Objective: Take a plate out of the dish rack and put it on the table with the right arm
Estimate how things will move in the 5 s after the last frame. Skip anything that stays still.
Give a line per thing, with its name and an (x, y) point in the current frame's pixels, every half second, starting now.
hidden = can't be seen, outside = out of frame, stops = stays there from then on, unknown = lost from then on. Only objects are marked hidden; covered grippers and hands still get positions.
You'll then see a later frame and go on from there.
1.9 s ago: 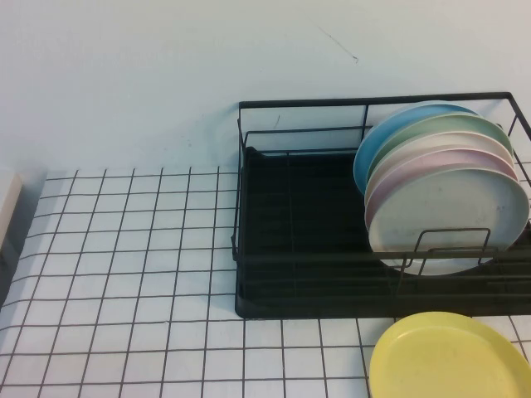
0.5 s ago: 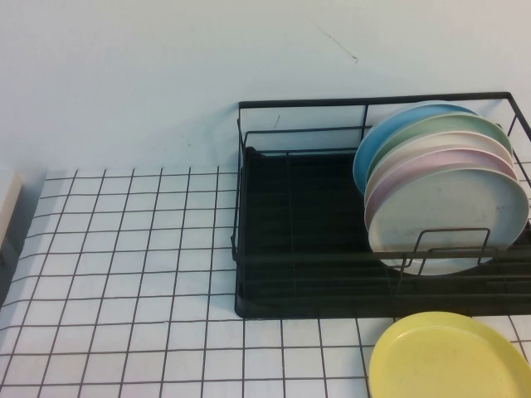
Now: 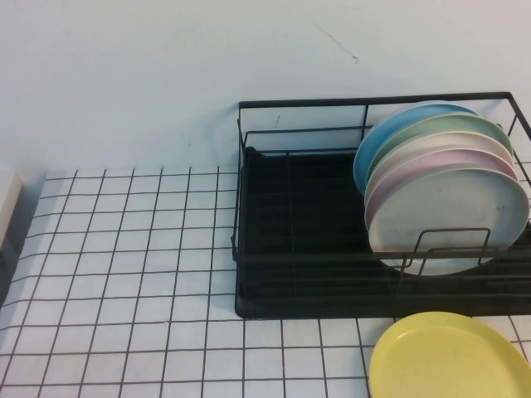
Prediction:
gray plate: (449, 221) (449, 221) (449, 221) (449, 221) (449, 221) (452, 187) (457, 131) (460, 134) (457, 227) (455, 319) (454, 375)

